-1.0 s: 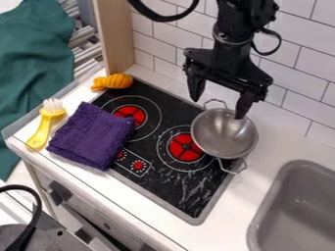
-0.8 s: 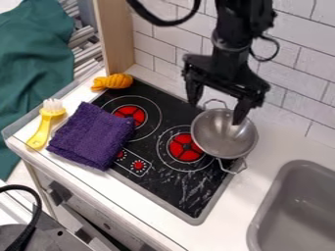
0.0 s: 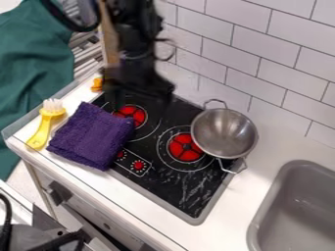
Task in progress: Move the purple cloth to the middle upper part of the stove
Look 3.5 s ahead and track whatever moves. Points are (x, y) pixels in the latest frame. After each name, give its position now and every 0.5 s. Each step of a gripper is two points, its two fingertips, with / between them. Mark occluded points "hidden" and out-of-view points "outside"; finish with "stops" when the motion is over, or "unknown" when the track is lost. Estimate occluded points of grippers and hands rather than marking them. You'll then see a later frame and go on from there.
purple cloth: (91, 135) (91, 135) (91, 135) (124, 125) (156, 116) (170, 111) (173, 111) (173, 111)
black robot gripper: (116, 110)/(159, 119) (76, 128)/(112, 137) (66, 139)/(99, 148) (100, 130)/(135, 136) (133, 120)/(170, 123) (150, 111)/(187, 115) (164, 87)/(202, 100) (161, 81)/(200, 94)

